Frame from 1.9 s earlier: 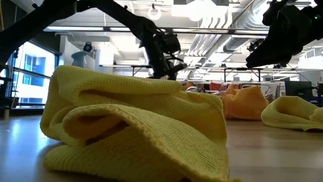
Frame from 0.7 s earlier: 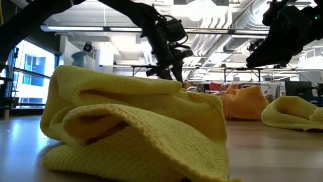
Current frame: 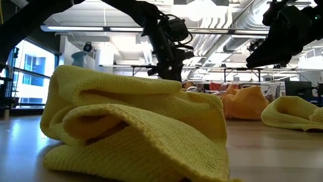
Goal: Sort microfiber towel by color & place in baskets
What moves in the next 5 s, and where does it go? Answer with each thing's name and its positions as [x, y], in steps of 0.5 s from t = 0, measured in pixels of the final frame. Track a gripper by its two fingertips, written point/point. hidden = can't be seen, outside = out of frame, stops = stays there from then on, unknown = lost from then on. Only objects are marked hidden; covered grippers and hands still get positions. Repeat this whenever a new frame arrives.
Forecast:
robot's left gripper: [175, 89]/[179, 88] [176, 94]/[177, 94] [176, 94]/[176, 94] [174, 92]/[174, 92] [182, 82]/[183, 82] [176, 91]/[176, 98] [172, 89]/[172, 93] [178, 82]/[178, 82] [163, 73]/[163, 73] [149, 62]/[149, 62] [127, 74]/[127, 74]
robot's right gripper: [247, 62]/[247, 67] [247, 62]/[247, 66] [247, 62]/[247, 67] [247, 62]/[247, 67] [247, 62]/[247, 67] [248, 65]/[249, 69] [249, 65]/[249, 69] [249, 66]/[250, 70] [252, 73]/[254, 77] [250, 70]/[251, 75] [222, 59]/[224, 61]

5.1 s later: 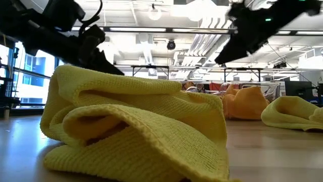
yellow microfiber towel: [137, 126] [137, 126] [137, 126] [137, 126] [137, 126] [137, 126] [137, 126] [137, 128] [140, 126] [154, 86] [159, 63]
robot's left gripper: [124, 76]/[124, 76] [122, 79]/[122, 79] [122, 79]/[122, 79] [122, 79]/[122, 79] [121, 80]/[121, 80] [119, 84]/[119, 84] [118, 87]/[118, 87] [116, 87]/[116, 87] stops
robot's right gripper: [215, 63]/[218, 64] [194, 92]/[194, 87] [183, 98]/[185, 92] [171, 85]/[172, 84] [170, 74]/[170, 74] [179, 76]/[179, 76] [178, 49]/[177, 52] [152, 68]/[148, 77] [157, 118]/[153, 124] [167, 50]/[166, 50] [168, 41]/[168, 41]

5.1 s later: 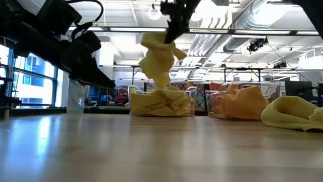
yellow microfiber towel: [160, 58] [162, 87] [162, 91] [162, 90] [163, 93] [163, 93] [163, 85] [166, 79] [170, 80] [165, 85] [167, 93]
robot's left gripper: [115, 87]/[115, 87] [115, 88]/[115, 88] [115, 88]/[115, 88] [115, 88]/[115, 88] [115, 88]/[115, 88] [115, 88]/[115, 88] [113, 90]/[113, 90] [110, 93]/[110, 93] [112, 90]/[112, 90] stops
robot's right gripper: [167, 44]/[167, 44] [163, 92]/[163, 92] [162, 103]/[163, 103] [165, 77]/[168, 78] [153, 96]/[153, 96] [151, 99]/[151, 99] [157, 74]/[157, 74] [164, 66]/[164, 66] [178, 60]/[178, 60] [151, 74]/[151, 74] [152, 103]/[152, 103]

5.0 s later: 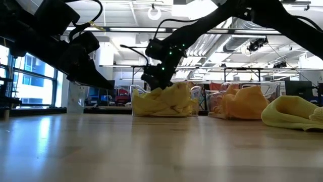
yellow microfiber towel: [167, 93] [168, 92] [168, 92] [168, 92] [171, 91] [174, 90] stops
yellow microfiber towel: [295, 114] [295, 114] [295, 114] [295, 114] [295, 114] [295, 114] [295, 114] [295, 114] [292, 114] [285, 113] [279, 113]
clear plastic basket: [166, 101] [167, 101] [167, 101] [167, 101] [169, 101] [172, 101] stops
robot's left gripper: [113, 89]/[113, 89] [113, 89]/[113, 89] [111, 91]/[111, 91] [110, 92]/[110, 92] [107, 96]/[107, 96] [107, 96]/[107, 96] [107, 96]/[107, 96] [106, 98]/[106, 98] [106, 98]/[106, 98] [107, 97]/[107, 97] [111, 91]/[111, 91]
robot's right gripper: [152, 103]/[152, 103] [153, 92]/[157, 93] [151, 76]/[155, 77] [156, 74]/[160, 76] [165, 90]/[169, 92] [182, 78]/[186, 80] [226, 61]/[230, 68] [301, 56]/[305, 61] [309, 78]/[314, 80] [312, 112]/outside [283, 120]/[294, 123]

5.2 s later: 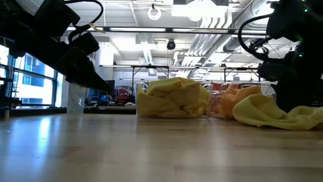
yellow microfiber towel: [175, 89] [175, 89] [174, 90] [174, 93] [174, 93] [173, 94] [171, 96] stops
yellow microfiber towel: [276, 113] [221, 77] [184, 58] [184, 82] [184, 83] [172, 83] [168, 87] [169, 89] [168, 88] stops
robot's left gripper: [111, 91]/[111, 91] [112, 91]/[112, 91] [114, 76]/[114, 76] [93, 43]/[93, 43] [79, 33]/[79, 33] [79, 40]/[79, 40] stops
robot's right gripper: [279, 122]/[281, 122] [214, 55]/[214, 55] [184, 54]/[184, 54] [186, 86]/[186, 86] [184, 86]/[184, 86] [172, 82]/[172, 82] [155, 91]/[155, 91] [155, 108]/[156, 108] [147, 93]/[154, 95] [155, 73]/[163, 75] [172, 61]/[179, 62]

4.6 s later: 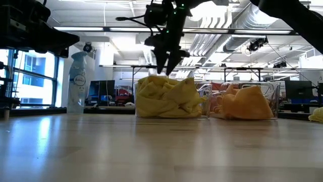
yellow microfiber towel: [318, 115] [318, 115] [318, 115] [318, 114] [319, 113] [314, 102] [274, 69] [234, 37] [181, 34] [194, 64] [191, 74]
robot's right gripper: [159, 73]/[167, 75] [181, 58]/[187, 59] [262, 46]/[273, 52] outside outside outside outside outside outside [202, 51]/[202, 51] [183, 52]/[183, 52]

